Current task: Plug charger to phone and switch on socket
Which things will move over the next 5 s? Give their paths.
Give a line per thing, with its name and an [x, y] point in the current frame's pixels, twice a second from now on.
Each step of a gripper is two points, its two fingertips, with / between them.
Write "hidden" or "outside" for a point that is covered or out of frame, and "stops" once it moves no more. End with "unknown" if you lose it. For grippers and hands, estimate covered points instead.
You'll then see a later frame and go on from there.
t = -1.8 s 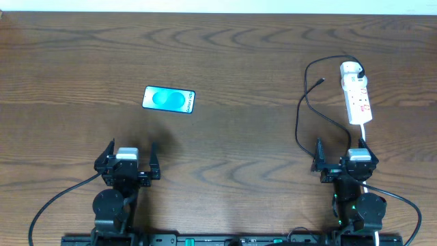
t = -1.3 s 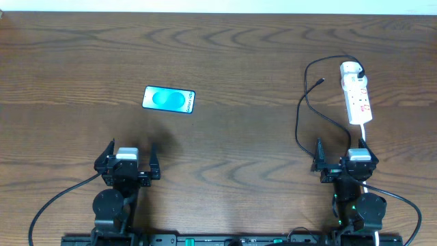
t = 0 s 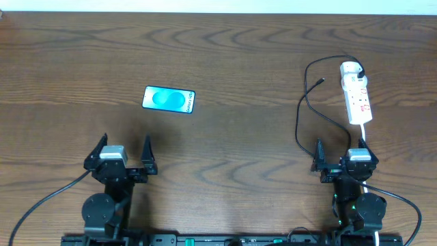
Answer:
robot's left gripper: [107, 136]/[147, 136] [99, 116]/[142, 116] [107, 104]/[148, 102] [141, 120]/[176, 120] [122, 117]/[157, 101] [122, 97]/[146, 70] [149, 90]/[168, 61] [157, 100]/[171, 73] [162, 106]/[173, 80] [161, 107]/[172, 81] [162, 110]/[172, 88]

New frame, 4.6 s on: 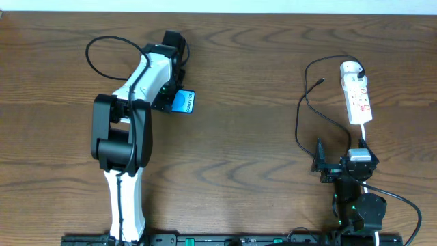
blue-screen smartphone: [169, 100] [169, 101] [171, 106] [176, 111] [181, 119] [179, 123] stops
robot's left gripper: [162, 109]/[172, 83] [163, 109]/[171, 89] [161, 108]/[174, 92] [165, 116]/[182, 104] [172, 123]/[191, 113] [167, 126]/[192, 115] [162, 128]/[190, 118] [166, 124]/[195, 117] [163, 120]/[192, 113] [153, 108]/[186, 100] [155, 126]/[184, 115]

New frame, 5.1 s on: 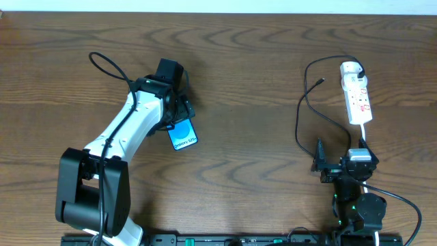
blue-screen smartphone: [178, 124] [178, 124] [177, 124] [176, 125] [177, 127] [184, 134] [204, 135] [226, 129] [235, 124] stops
robot's left gripper: [155, 126]/[184, 114] [160, 125]/[189, 115] [162, 124]/[190, 114] [163, 128]/[189, 118] [166, 127]/[187, 120] [169, 136]/[190, 128] [197, 139]/[216, 129] [223, 132]/[236, 116] [231, 126]/[241, 106] stops

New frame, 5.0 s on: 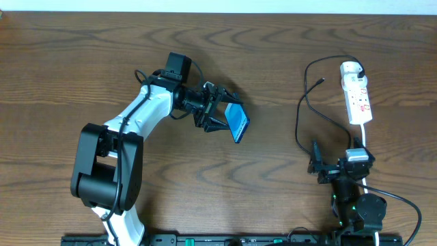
blue-screen smartphone: [236, 121] [236, 121] [236, 121] [236, 121] [236, 121] [236, 121] [236, 121] [236, 121] [236, 121] hidden [268, 92]
robot's left gripper: [232, 124]/[242, 104] [232, 124]/[242, 104] [232, 124]/[242, 104] [232, 124]/[242, 104] [232, 124]/[242, 104] [232, 124]/[242, 104] [232, 124]/[242, 104] [232, 124]/[242, 104] [232, 124]/[242, 104] [221, 104]/[232, 78] [177, 104]/[190, 82]
robot's right gripper: [314, 141]/[352, 137] [311, 140]/[320, 145] [325, 132]/[339, 136] [323, 79]/[350, 94] [288, 75]/[310, 86] [236, 116]/[265, 119] [234, 127]/[257, 135] [235, 125]/[247, 130] [238, 124]/[239, 124] [246, 122]/[246, 122] [279, 101]/[279, 101]

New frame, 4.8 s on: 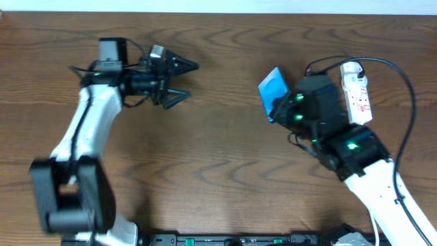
blue-screen smartphone: [276, 94] [253, 88] [249, 98] [237, 109] [225, 118] [222, 118] [222, 115] [220, 115] [214, 121] [209, 114] [236, 98]
robot's left gripper: [190, 91]/[197, 67] [149, 136]/[177, 124] [162, 133]/[177, 121] [204, 123]/[207, 105] [213, 116]/[209, 98] [219, 117]/[217, 106] [223, 118]/[222, 112] [223, 115]/[223, 114] [215, 123]/[215, 122] [208, 115]/[208, 114] [234, 98]/[234, 97]
robot's right gripper: [276, 102]/[276, 102] [260, 97]/[260, 97] [256, 110]/[256, 110] [249, 114]/[249, 114] [228, 128]/[228, 128] [228, 126]/[228, 126] [229, 123]/[229, 123] [229, 122]/[229, 122] [227, 127]/[232, 135] [231, 124]/[244, 129] [261, 107]/[284, 112]

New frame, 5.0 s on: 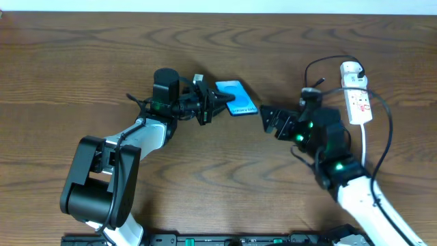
blue-screen smartphone: [236, 98] [238, 101] [240, 103] [240, 104] [240, 104] [240, 105] [240, 105] [240, 105] [241, 107] [238, 93] [241, 85]
black charger cable: [326, 111] [326, 111] [326, 111] [324, 112] [319, 115] [316, 115] [317, 115] [317, 115] [314, 117] [313, 122] [310, 126]
robot's left gripper: [234, 98]/[234, 97] [236, 103]/[237, 102] [237, 105]/[237, 104] [237, 105]/[237, 104] [237, 105]/[237, 104] [237, 106]/[238, 105] [237, 106]/[238, 105] [237, 106]/[238, 106] [238, 109]/[238, 108] [235, 95]/[235, 95] [244, 84]/[244, 84]
robot's right gripper: [261, 107]/[284, 112] [276, 73]/[306, 80] [287, 91]/[304, 97] [284, 102]/[304, 109] [278, 106]/[282, 107] [262, 118]/[289, 119] [280, 95]/[294, 99] [282, 96]/[283, 97] [270, 106]/[270, 106] [278, 122]/[278, 122] [263, 152]/[263, 152]

